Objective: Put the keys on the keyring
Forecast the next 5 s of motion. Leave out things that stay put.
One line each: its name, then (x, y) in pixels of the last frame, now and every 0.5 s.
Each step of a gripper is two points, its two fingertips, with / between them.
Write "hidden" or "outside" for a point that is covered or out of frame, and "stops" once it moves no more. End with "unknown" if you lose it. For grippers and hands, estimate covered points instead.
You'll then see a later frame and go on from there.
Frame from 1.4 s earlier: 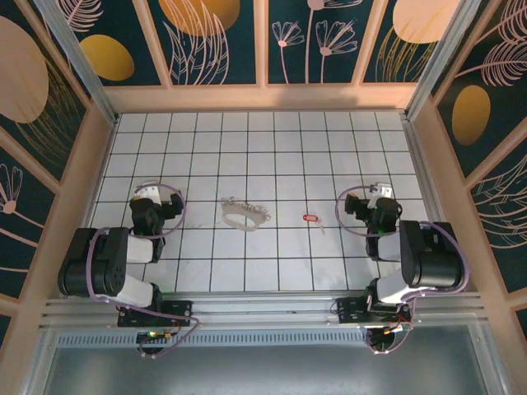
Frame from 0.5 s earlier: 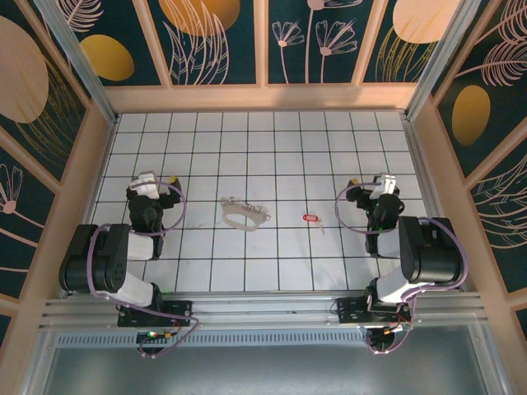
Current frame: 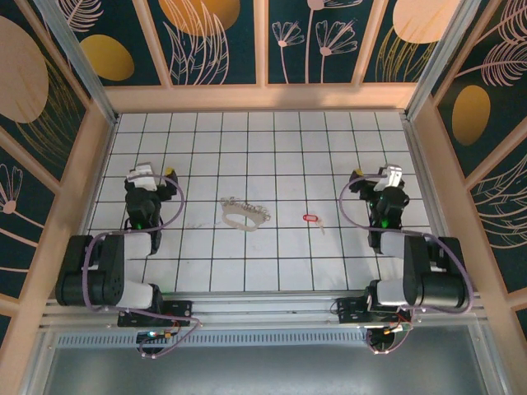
robot's left gripper: (141, 173)/(168, 169) (131, 154)/(160, 144) (197, 164)/(222, 158) (206, 173)/(230, 166) (211, 176)/(234, 169) stops
robot's right gripper: (360, 170)/(388, 175) (366, 154)/(386, 164) (299, 196)/(316, 196) (278, 222)/(288, 222) (268, 220)/(276, 220) (263, 217)/(271, 217) (260, 217)/(265, 217) (251, 219)/(257, 218) (255, 214)/(262, 213) (257, 214)/(263, 213) (259, 217)/(264, 216)

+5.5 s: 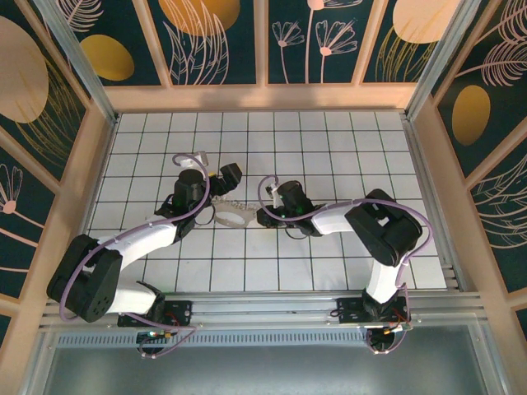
robot's right gripper: (258, 216)/(261, 215) (258, 212)/(258, 212) (253, 213)/(260, 212) (250, 213)/(258, 212) (248, 211)/(257, 210) (248, 209)/(257, 207) (250, 205)/(259, 204) (247, 210)/(253, 209) (247, 215)/(253, 214) stops

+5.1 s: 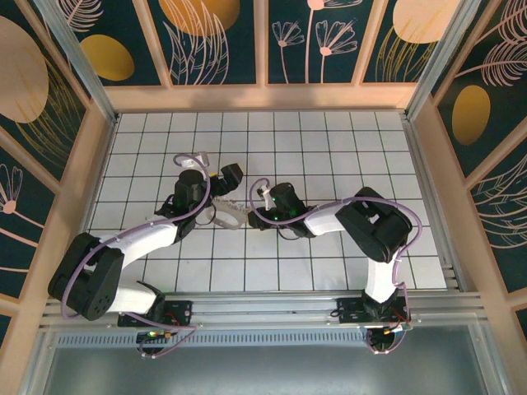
metal keyring holder plate with rings: (230, 212) (230, 212) (235, 207) (272, 185) (283, 182) (284, 181) (283, 179) (283, 177) (281, 180) (277, 180) (277, 178)
robot's left gripper: (217, 174)/(238, 166) (217, 174)/(238, 166) (217, 171)/(238, 164) (232, 135)/(251, 135) (252, 145)/(262, 148) (270, 153)/(275, 156) (273, 153)/(276, 157) (275, 153)/(277, 155) (276, 157)/(278, 159) stops
robot's right gripper: (249, 218)/(254, 217) (251, 220)/(252, 220) (256, 202)/(257, 202) (277, 168)/(278, 168) (278, 165)/(278, 165) (280, 162)/(280, 161) (281, 159)/(281, 159) (280, 159)/(281, 159) (280, 159)/(280, 159) (280, 159)/(280, 159) (282, 161)/(285, 156)

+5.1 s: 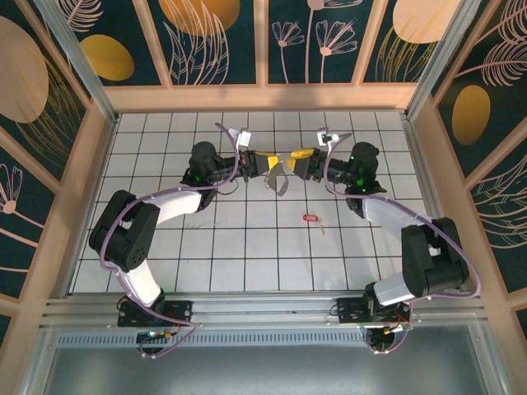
metal keyring holder plate with rings: (277, 177) (281, 177) (280, 177) (280, 178) (282, 178) (284, 178) (285, 174) (283, 170) (284, 167) (282, 164) (279, 165)
robot's left gripper: (277, 159)/(277, 159) (278, 156)/(278, 156) (280, 159)/(280, 159) (281, 161)/(281, 161) (281, 162)/(281, 163) (279, 157)/(281, 159) (270, 143)/(276, 151) (273, 142)/(277, 149) (275, 139)/(276, 145) (277, 142)/(278, 148) (277, 143)/(278, 147)
robot's right gripper: (288, 160)/(292, 155) (294, 160)/(298, 154) (287, 166)/(290, 160) (285, 164)/(286, 161) (285, 163)/(286, 161) (286, 160)/(286, 159) (289, 156)/(290, 155) (292, 148)/(292, 148) (287, 146)/(288, 146) (285, 144)/(285, 144) (283, 145)/(283, 145)

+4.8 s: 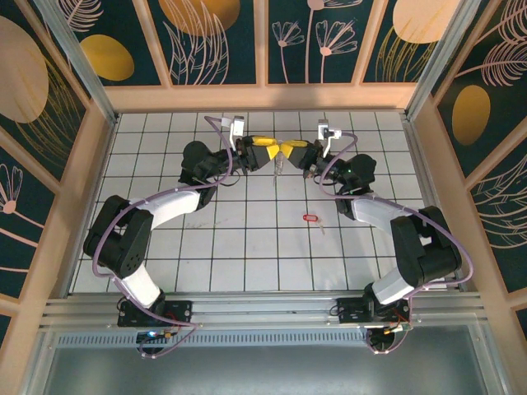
robot's left gripper: (277, 142)/(278, 147) (278, 145)/(279, 148) (279, 145)/(280, 146) (282, 144)/(282, 144) (282, 142)/(282, 142) (278, 139)/(278, 140) (277, 143)/(277, 144) (278, 145)/(278, 145) (279, 145)/(279, 145) (275, 135)/(276, 136) (280, 139)/(280, 139)
robot's right gripper: (283, 145)/(283, 145) (283, 145)/(283, 145) (283, 145)/(283, 145) (288, 143)/(291, 139) (314, 145)/(322, 144) (314, 162)/(322, 162) (314, 162)/(322, 162) (310, 157)/(317, 156) (303, 152)/(307, 147) (300, 144)/(302, 139) (292, 137)/(294, 131)

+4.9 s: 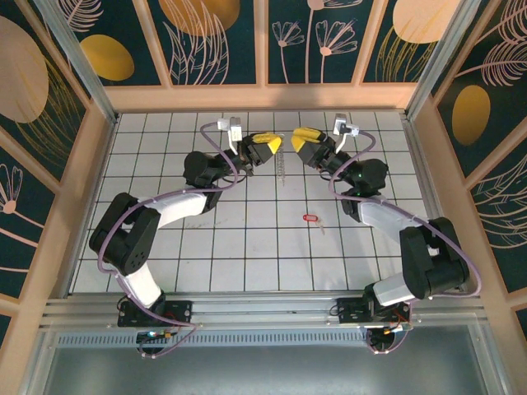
robot's left gripper: (280, 139)/(280, 139) (281, 139)/(281, 140) (282, 140)/(282, 140) (280, 135)/(284, 140) (270, 129)/(275, 137) (274, 138)/(278, 147) (275, 143)/(277, 152) (278, 142)/(279, 151) (279, 143)/(279, 149) (280, 146)/(280, 147) (281, 149)/(281, 149)
robot's right gripper: (294, 137)/(296, 131) (288, 138)/(289, 133) (286, 137)/(286, 137) (287, 132)/(287, 132) (286, 133)/(286, 133) (283, 140)/(283, 140) (283, 143)/(283, 143) (282, 144)/(282, 144) (281, 144)/(281, 144) (281, 144)/(282, 144) (299, 137)/(304, 132)

